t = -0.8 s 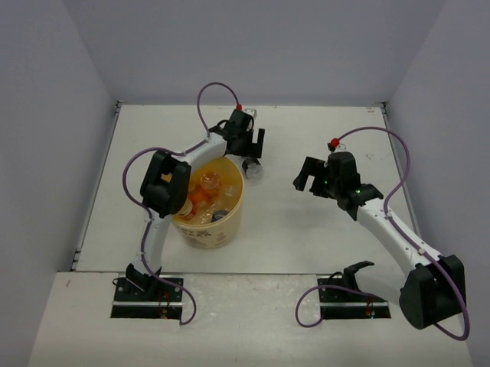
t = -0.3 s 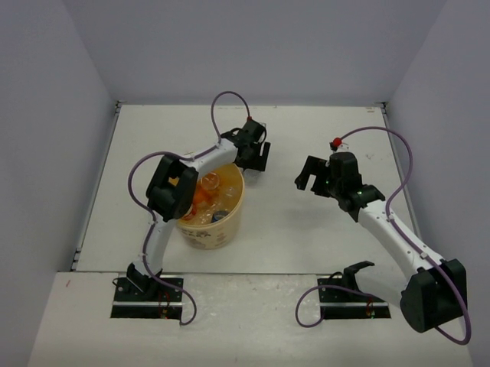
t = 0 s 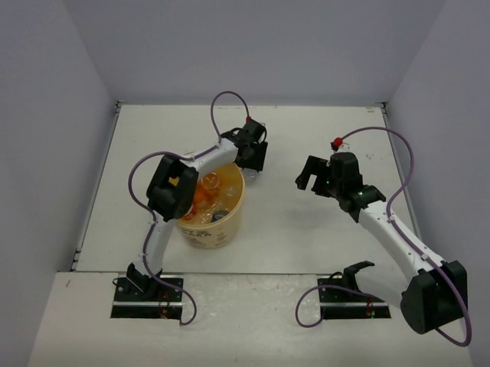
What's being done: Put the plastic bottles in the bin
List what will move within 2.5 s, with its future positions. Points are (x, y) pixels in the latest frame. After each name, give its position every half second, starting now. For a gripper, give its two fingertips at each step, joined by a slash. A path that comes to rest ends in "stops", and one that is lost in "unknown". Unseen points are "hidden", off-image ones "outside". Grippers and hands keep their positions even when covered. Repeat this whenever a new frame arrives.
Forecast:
clear bottle with black cap and label: (250, 166) (253, 132) (226, 142) (201, 190) (201, 213) (201, 214)
robot's left gripper: (245, 167)/(259, 170) (260, 135)/(276, 140) (203, 130)/(223, 134) (195, 170)/(223, 174) (173, 110)/(205, 103) (124, 142)/(149, 126)
robot's right gripper: (297, 180)/(321, 186) (298, 179)/(322, 184) (299, 181)/(323, 186) (299, 181)/(323, 186) (306, 172)/(330, 179) (308, 171)/(331, 176)

